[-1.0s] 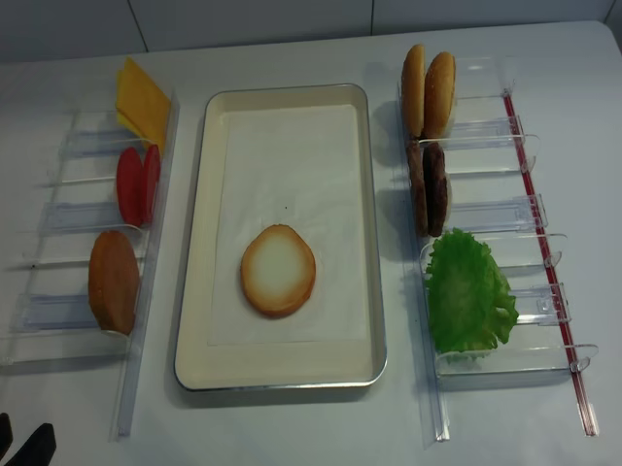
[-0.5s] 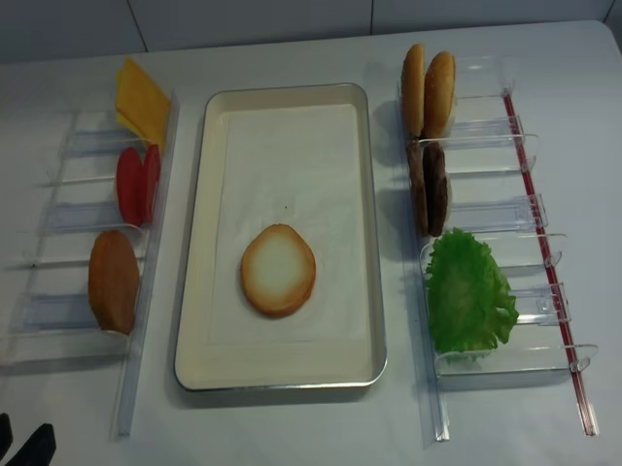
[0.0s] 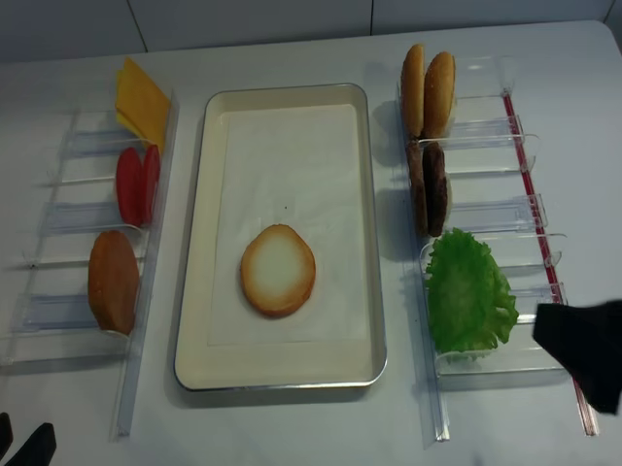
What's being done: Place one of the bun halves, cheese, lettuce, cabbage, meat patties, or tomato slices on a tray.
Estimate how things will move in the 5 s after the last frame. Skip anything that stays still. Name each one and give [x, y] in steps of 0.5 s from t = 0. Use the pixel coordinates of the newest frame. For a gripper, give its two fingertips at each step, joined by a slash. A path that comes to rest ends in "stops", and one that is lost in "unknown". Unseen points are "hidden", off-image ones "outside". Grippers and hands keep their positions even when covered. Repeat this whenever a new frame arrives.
round green lettuce leaf: [461, 291] [461, 291] [461, 291] [458, 292] [438, 288] [362, 267] [313, 259] [295, 264] [276, 269] [267, 272] [270, 273]
right gripper: [535, 335]/[540, 307] [459, 299]/[460, 275] [436, 290]/[438, 270] [439, 295]/[447, 282] [424, 294]/[436, 286] [357, 272]/[366, 263] [315, 260]/[323, 251] [300, 261]/[311, 252] [286, 262]/[298, 254] [277, 263]/[290, 255] [276, 264]/[290, 255]

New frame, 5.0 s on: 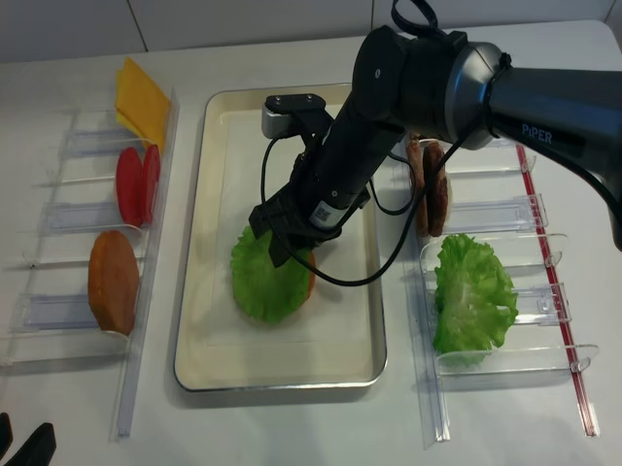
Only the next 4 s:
right gripper: [276, 264]/[290, 255] [297, 257]/[332, 237] [307, 230]/[348, 208] [347, 183]/[389, 172] [370, 155]/[413, 150] outside outside outside outside

